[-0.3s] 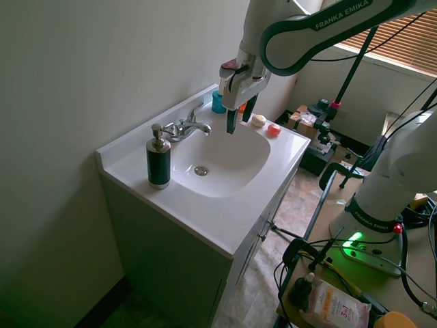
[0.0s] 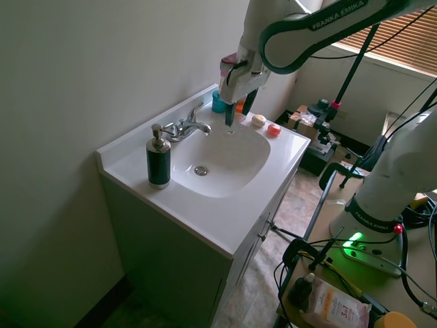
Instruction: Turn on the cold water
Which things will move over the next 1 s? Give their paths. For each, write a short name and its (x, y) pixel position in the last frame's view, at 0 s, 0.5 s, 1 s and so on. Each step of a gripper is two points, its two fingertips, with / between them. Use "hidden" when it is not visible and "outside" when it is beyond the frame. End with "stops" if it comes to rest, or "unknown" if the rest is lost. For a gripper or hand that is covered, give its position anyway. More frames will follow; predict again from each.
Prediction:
gripper: (252, 112)/(237, 120) (235, 79)/(216, 86) (226, 82)/(208, 90)

